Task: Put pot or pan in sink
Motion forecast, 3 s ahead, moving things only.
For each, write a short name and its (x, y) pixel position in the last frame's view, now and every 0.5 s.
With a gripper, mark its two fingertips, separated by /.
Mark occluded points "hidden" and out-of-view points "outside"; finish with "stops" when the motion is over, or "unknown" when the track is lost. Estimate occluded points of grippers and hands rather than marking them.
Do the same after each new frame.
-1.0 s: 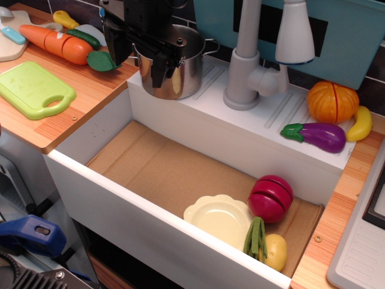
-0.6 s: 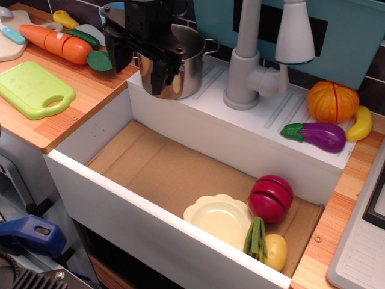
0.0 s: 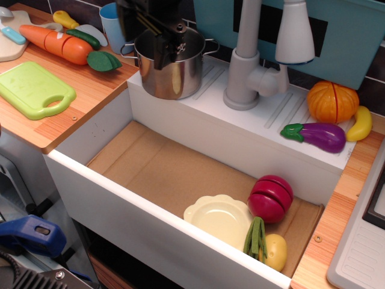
steel pot: (170, 61) (170, 61) (170, 61) (166, 60) (158, 59) (136, 91) (127, 122)
black robot gripper: (128, 40)/(158, 69) (140, 44)/(163, 66) (152, 52)/(172, 75) (161, 61)/(175, 77) (168, 69)/(173, 74) (152, 96)/(157, 101) (145, 124)/(150, 129)

